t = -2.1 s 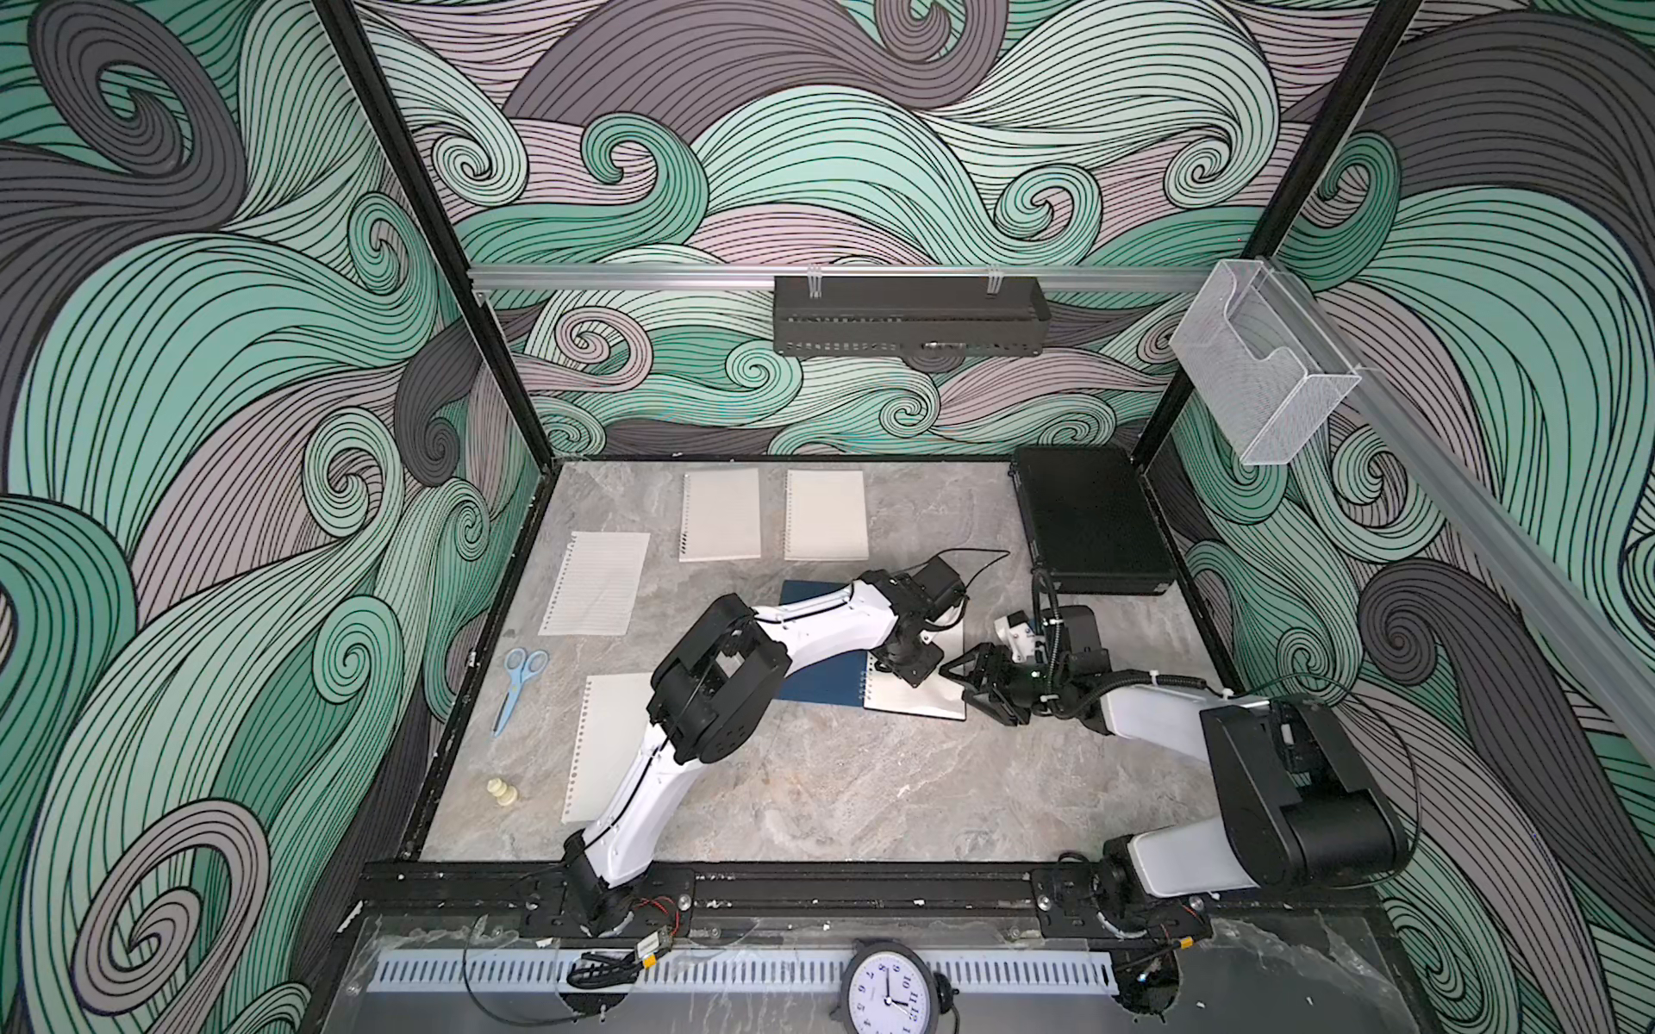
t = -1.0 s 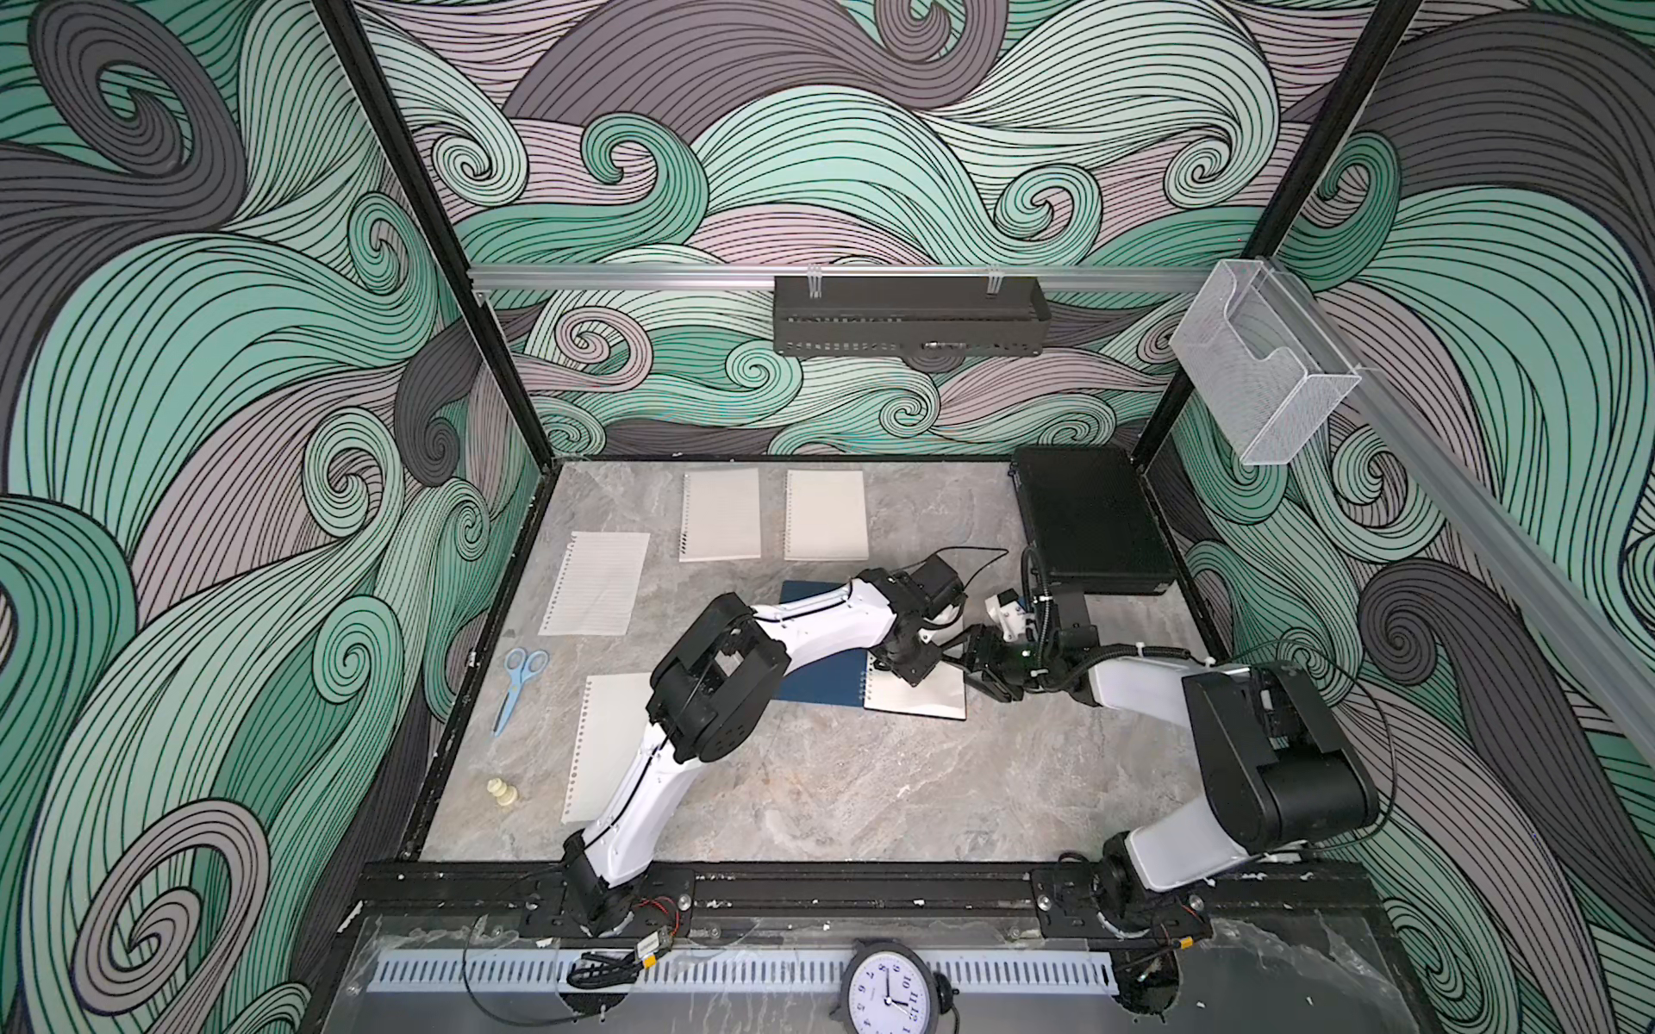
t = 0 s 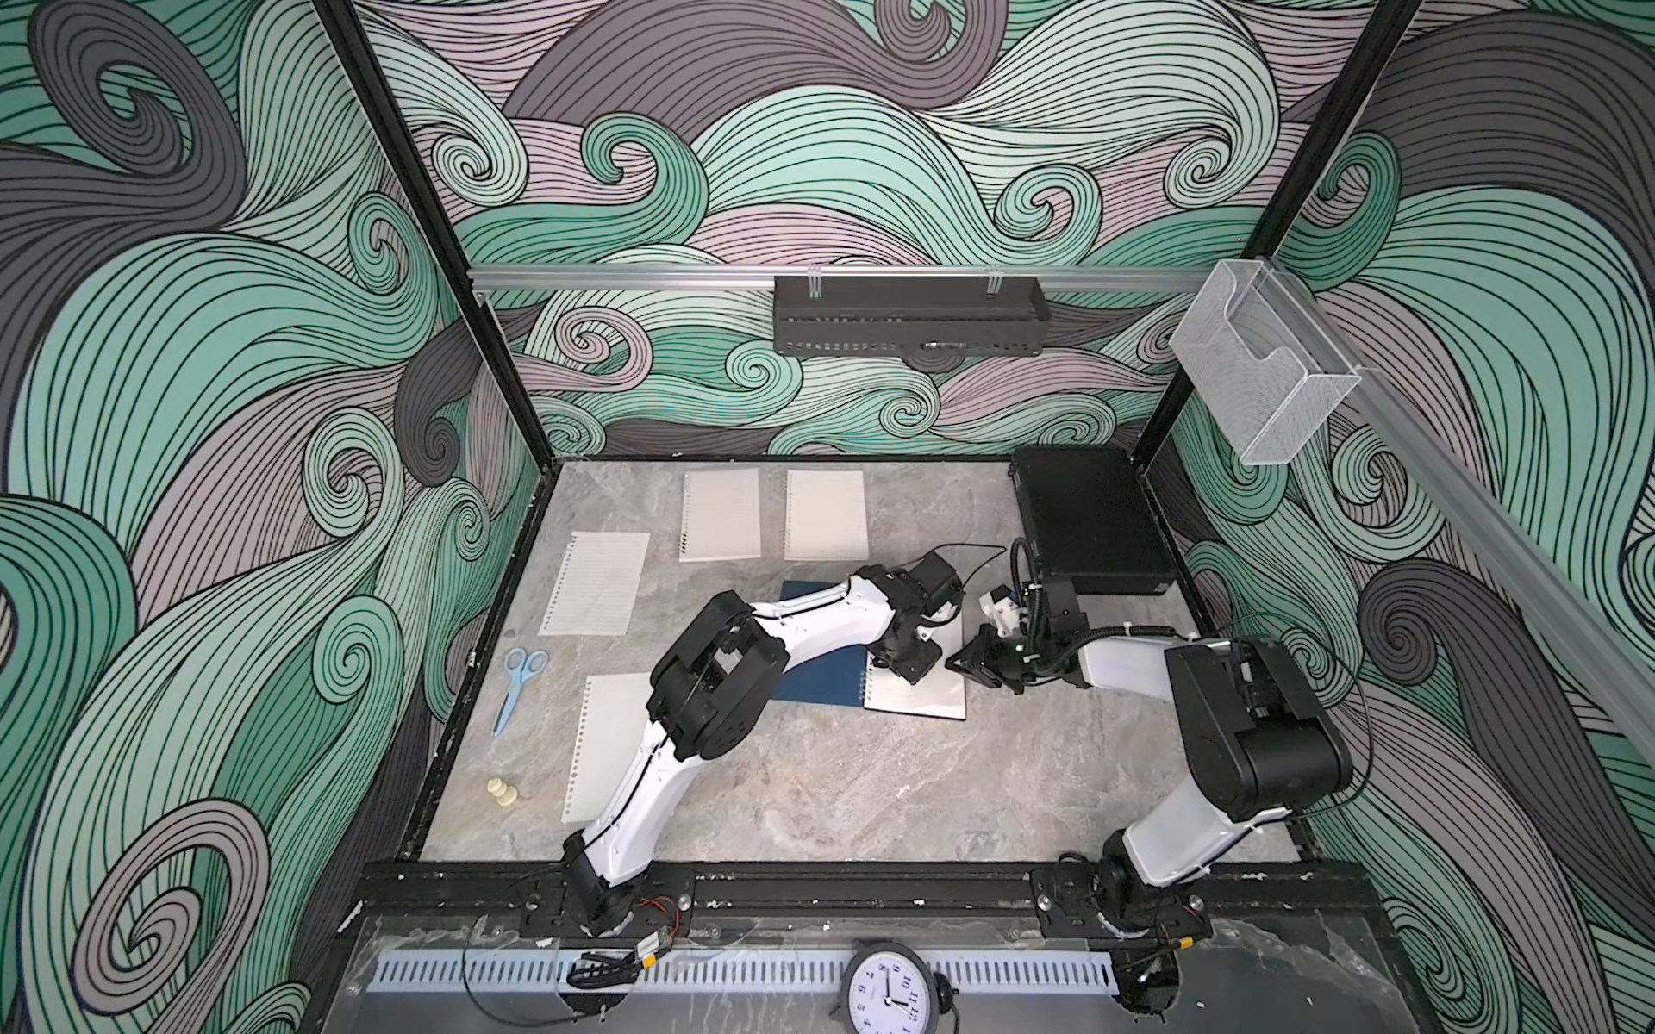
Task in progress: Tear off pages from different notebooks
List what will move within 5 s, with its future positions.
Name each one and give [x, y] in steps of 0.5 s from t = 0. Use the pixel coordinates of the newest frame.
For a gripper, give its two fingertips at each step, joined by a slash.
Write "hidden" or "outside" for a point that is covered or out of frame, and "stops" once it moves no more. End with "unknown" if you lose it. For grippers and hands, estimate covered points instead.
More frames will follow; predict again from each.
robot's left gripper: [907, 671]/[907, 671] [902, 663]/[909, 668] [862, 635]/[881, 642] [860, 640]/[880, 646] [869, 647]/[888, 653] [873, 652]/[892, 658] [876, 655]/[896, 661] [882, 659]/[902, 665] [882, 658]/[901, 664] [862, 633]/[883, 638] [842, 604]/[864, 610]
robot's right gripper: [946, 665]/[947, 666] [947, 667]/[948, 667] [946, 666]/[951, 669] [942, 659]/[953, 666] [942, 635]/[955, 644] [936, 610]/[949, 619] [931, 589]/[942, 596] stops

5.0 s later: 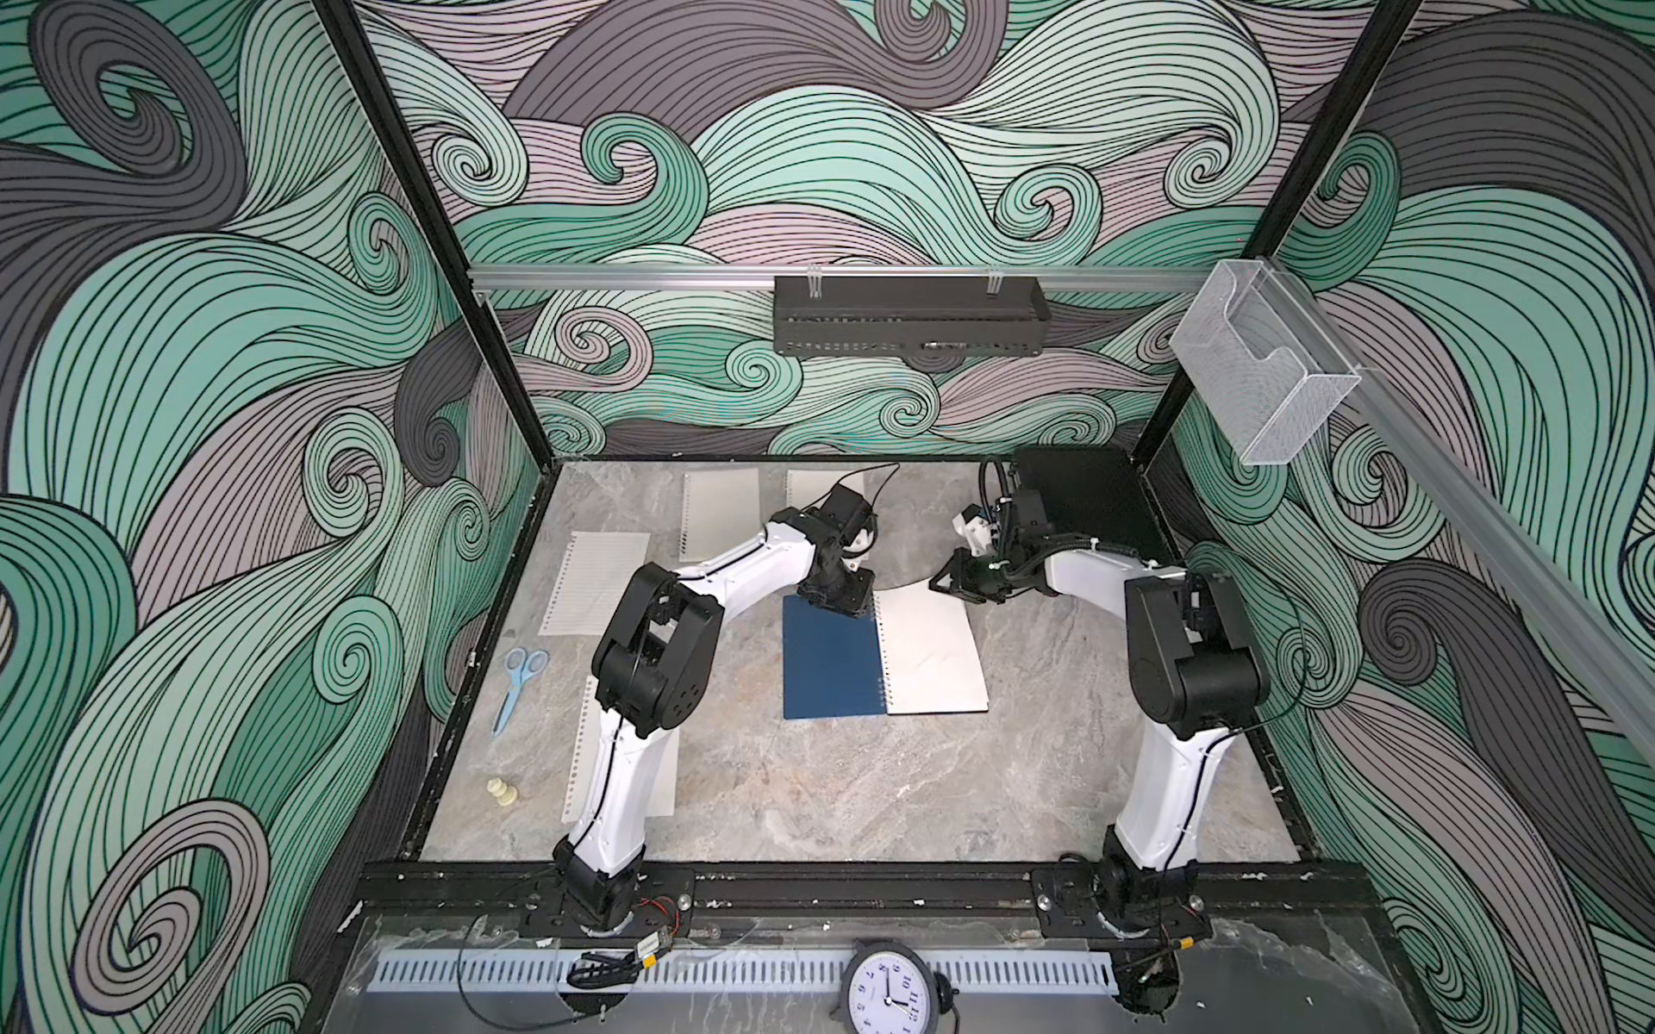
white notebook page: [931, 649] [931, 649] [931, 649] [918, 653] [885, 668] [886, 666] [880, 674] [876, 678] [874, 680] [823, 764] [810, 782]
robot's left gripper: [843, 604]/[864, 610] [832, 608]/[854, 615] [826, 610]/[848, 618] [822, 608]/[844, 616] [822, 608]/[843, 614] [825, 609]/[847, 615] [860, 593]/[882, 598] [915, 615]/[937, 623] [913, 637]/[934, 644] stops
robot's right gripper: [930, 585]/[936, 587] [927, 585]/[929, 586] [920, 586]/[921, 586] [890, 588]/[891, 588] [853, 656]/[853, 655] [857, 655]/[858, 654] [842, 669]/[843, 668] [835, 676]/[836, 675] [833, 679]/[834, 678] [795, 766]/[795, 765] [774, 769]/[775, 768]

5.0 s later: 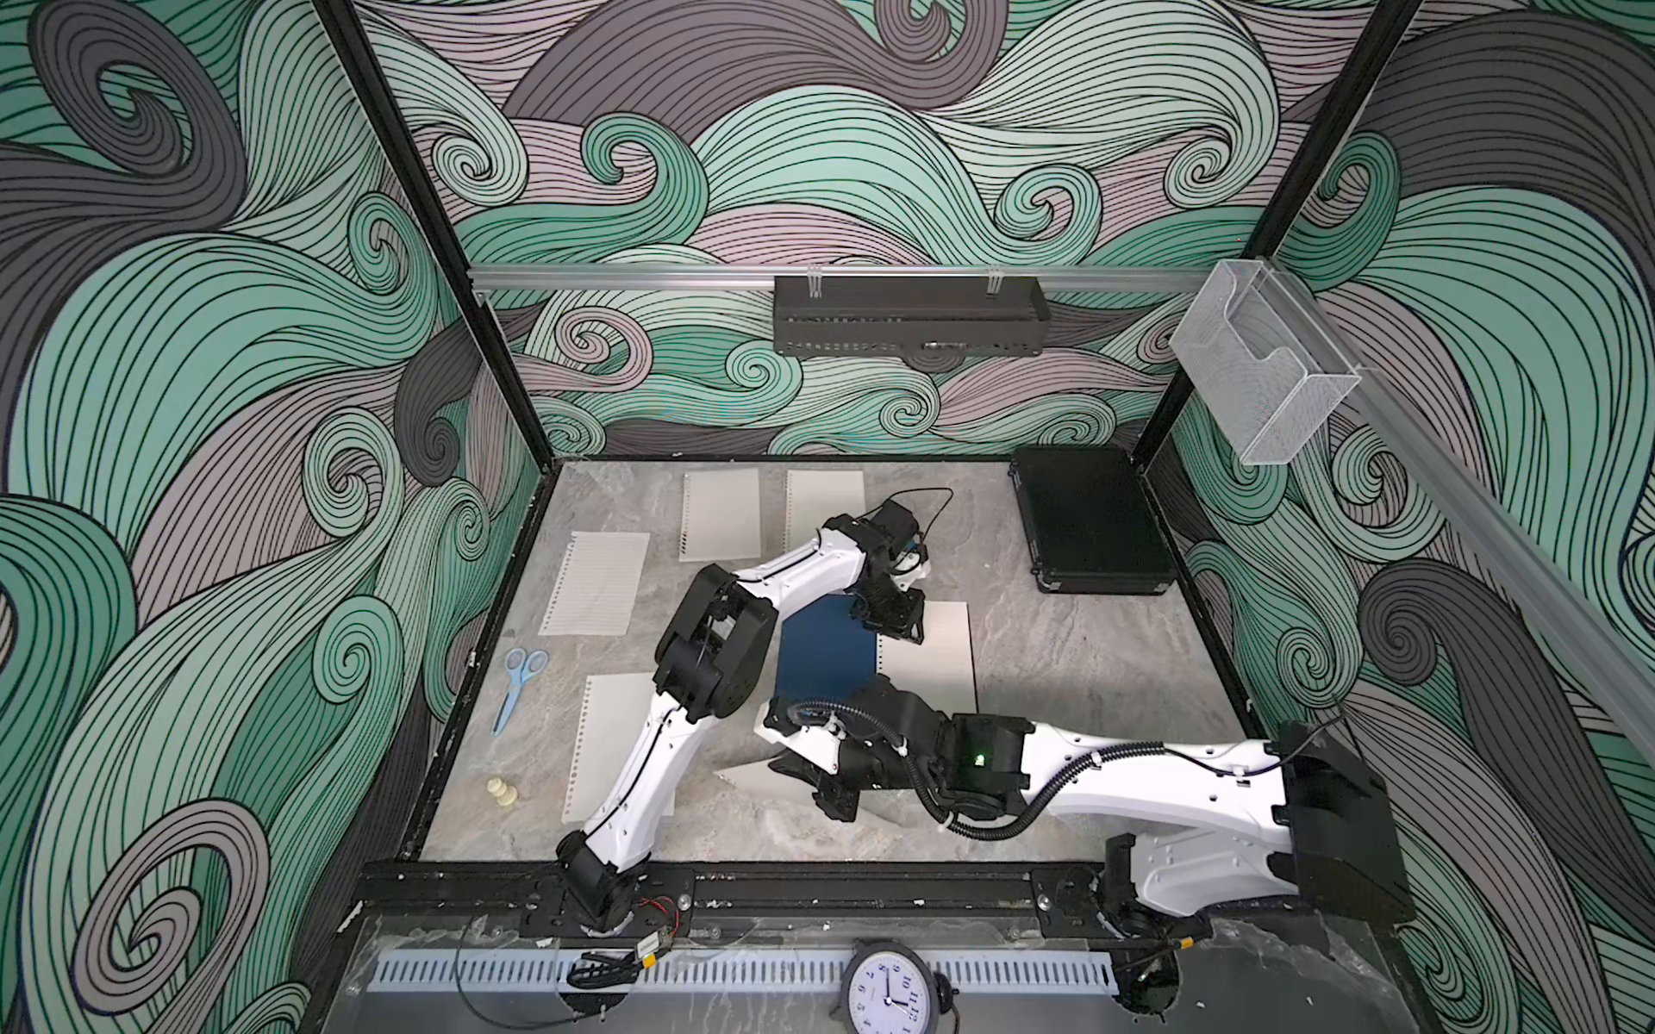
blue spiral notebook: [877, 659] [877, 659] [877, 659] [877, 659] [877, 659] [877, 659] [877, 659] [880, 657] [890, 652] [903, 648] [908, 646]
white notebook page: [809, 783] [751, 708] [744, 643] [755, 656] stops
robot's left gripper: [900, 634]/[918, 638] [719, 494]/[744, 491] [691, 537]/[717, 533] [701, 555]/[725, 549] [715, 581]/[738, 576] [736, 597]/[759, 593] [740, 632]/[763, 629] [735, 648]/[758, 645] [733, 655]/[755, 651] [733, 638]/[758, 635] [758, 610]/[785, 607]
robot's right gripper: [771, 765]/[772, 763] [713, 666]/[714, 665] [735, 564]/[736, 564] [763, 593]/[763, 593] [759, 600]/[767, 600] [784, 597]/[811, 591] [856, 647]/[888, 635] [872, 664]/[903, 649] [894, 652]/[925, 637] [906, 651]/[935, 635] [909, 650]/[936, 636]

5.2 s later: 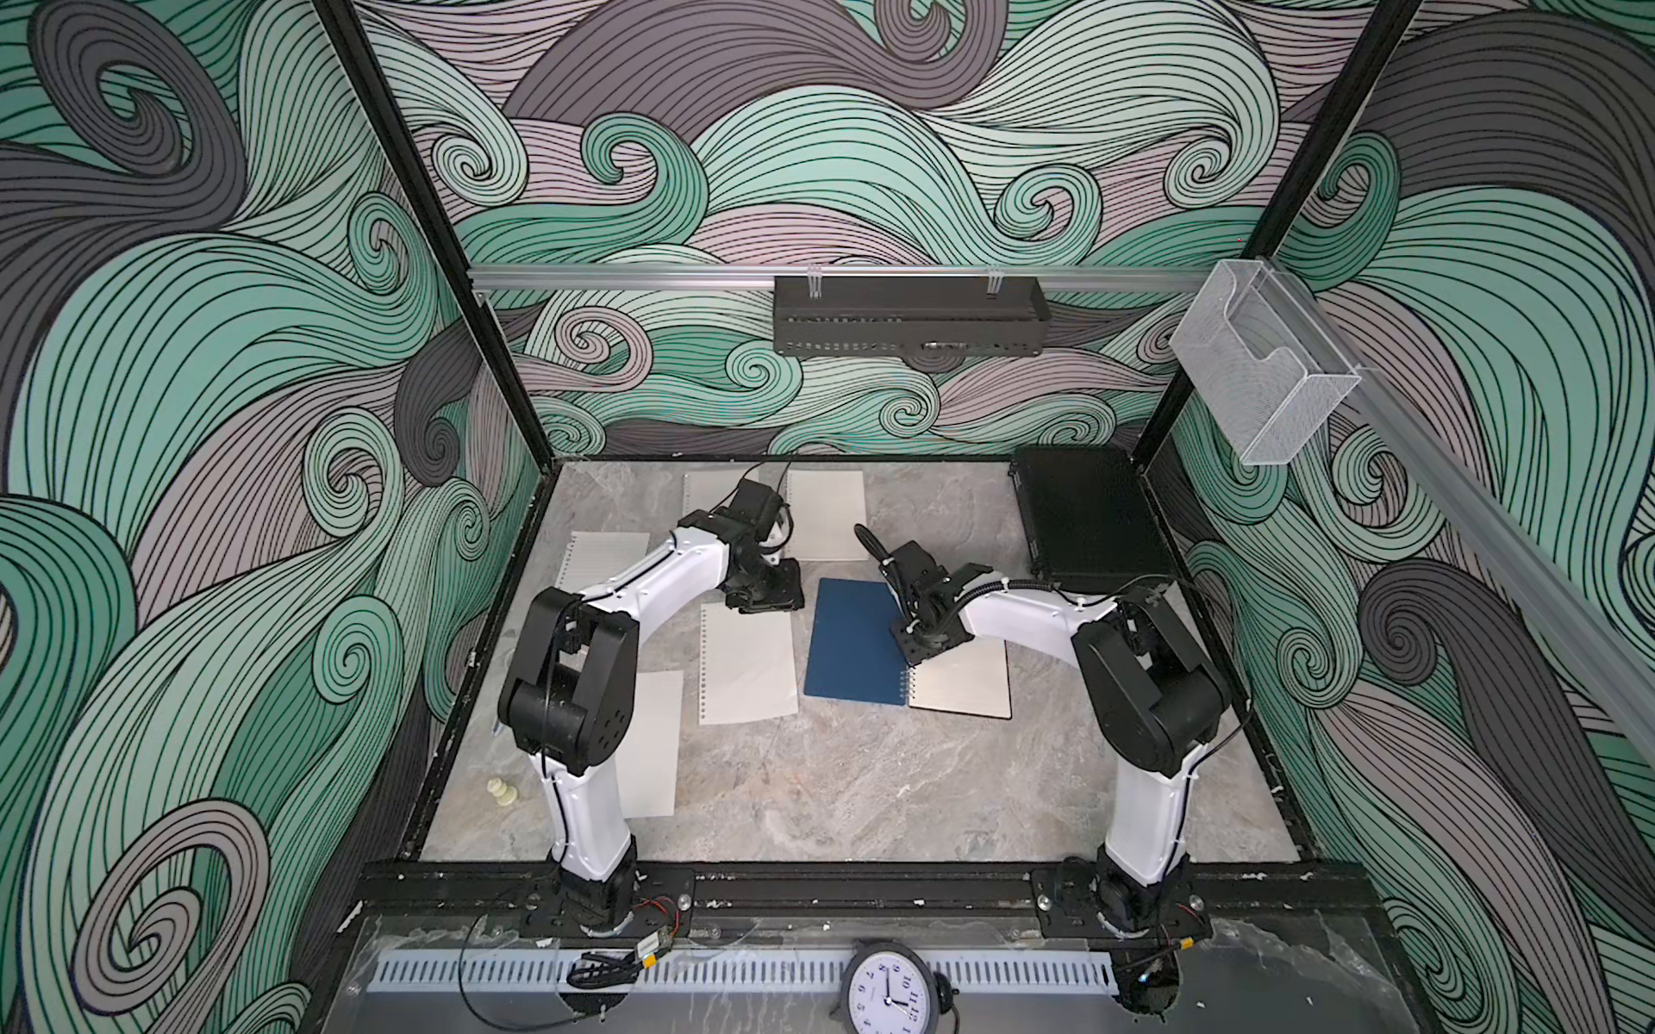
blue spiral notebook: [908, 646] [908, 646] [908, 646] [908, 645] [911, 640] [913, 638] [915, 638] [923, 638] [943, 637] [952, 642] [956, 650]
robot's left gripper: [776, 607]/[802, 605] [805, 620]/[829, 617] [812, 622]/[836, 617] [826, 622]/[848, 616] [836, 612]/[855, 607] [843, 611]/[847, 610] [839, 609]/[854, 605] [862, 617]/[882, 614] [913, 622]/[932, 623] [939, 623]/[957, 626] [907, 627]/[930, 630]
robot's right gripper: [909, 650]/[937, 636] [909, 651]/[938, 637] [909, 651]/[937, 637] [908, 651]/[936, 638] [906, 650]/[934, 637] [903, 649]/[938, 635] [926, 625]/[975, 618] [967, 622]/[1018, 626] [982, 620]/[1032, 628] [998, 617]/[1051, 628] [997, 619]/[1048, 630]

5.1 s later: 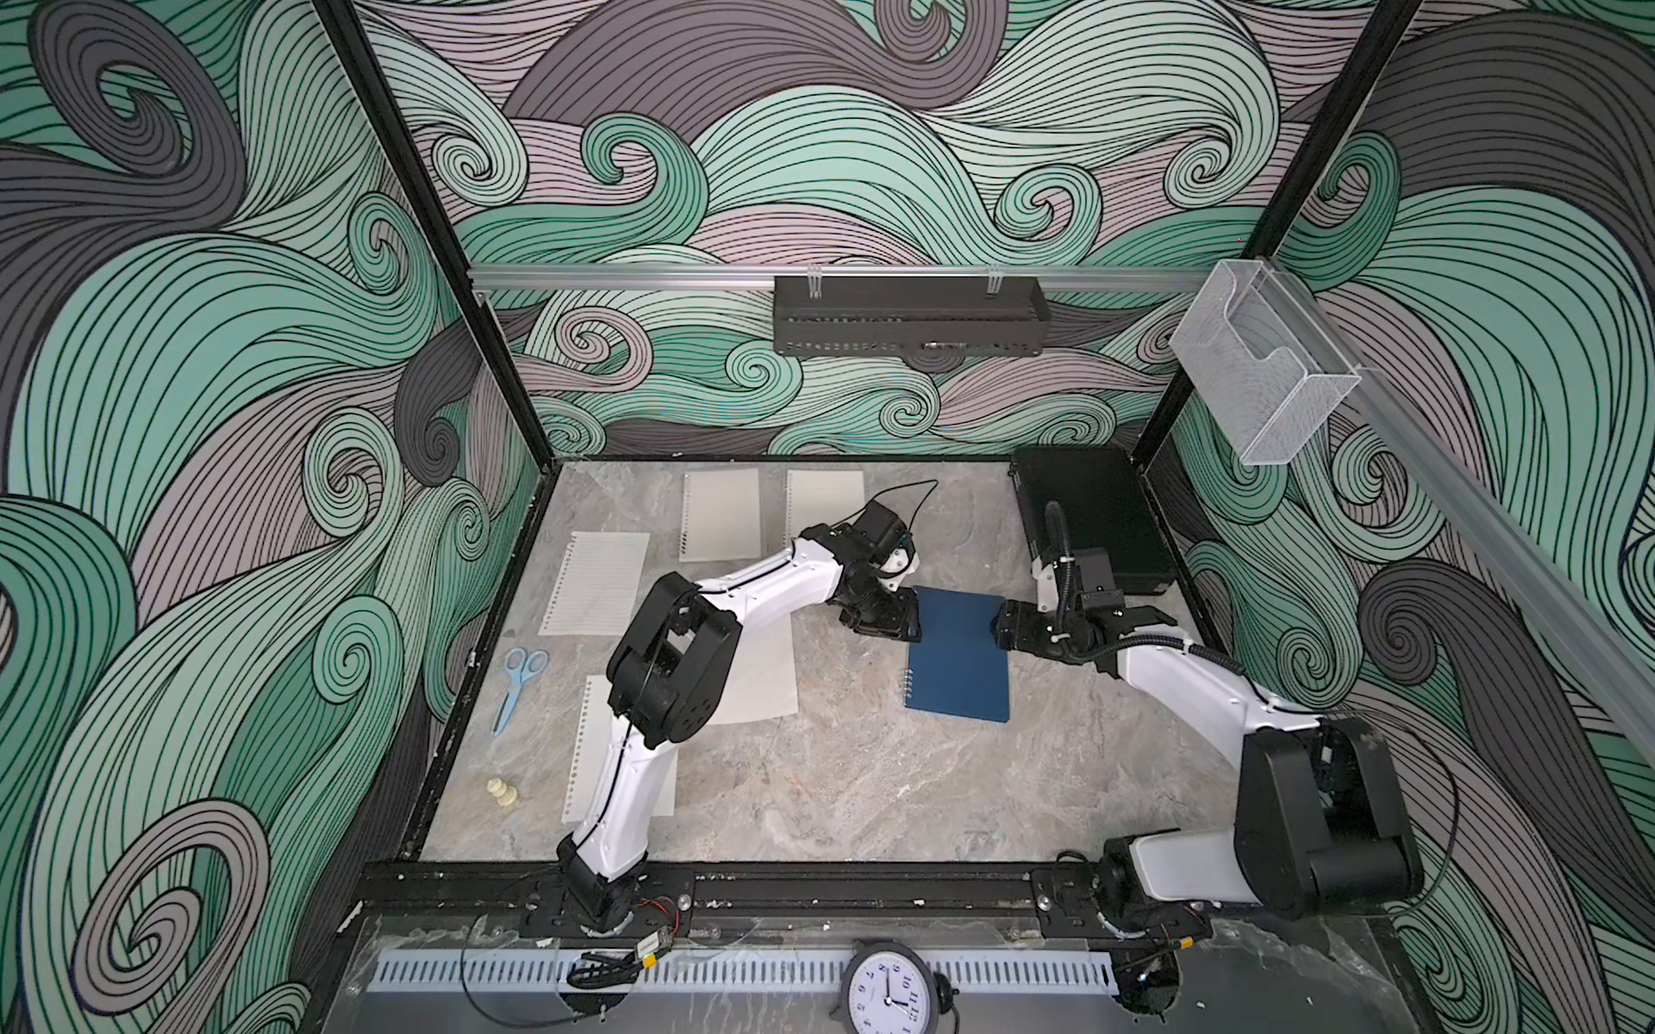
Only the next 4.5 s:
blue spiral notebook: [957, 651] [957, 651] [957, 646] [958, 615] [954, 583] [954, 570] stops
robot's left gripper: [896, 635]/[919, 639] [897, 644]/[914, 646] [911, 640]/[917, 641] [915, 607]/[920, 607] [914, 566]/[922, 566] [900, 577]/[921, 576] [897, 602]/[919, 601] [905, 603]/[924, 602] [920, 584]/[937, 583] [918, 570]/[936, 569]
robot's right gripper: [993, 628]/[1037, 638] [989, 653]/[1015, 660] [985, 641]/[1001, 646] [984, 605]/[1000, 609] [976, 563]/[993, 567] [972, 554]/[1006, 561] [982, 608]/[1016, 614] [980, 602]/[1003, 606] [968, 578]/[988, 582] [964, 566]/[985, 571]

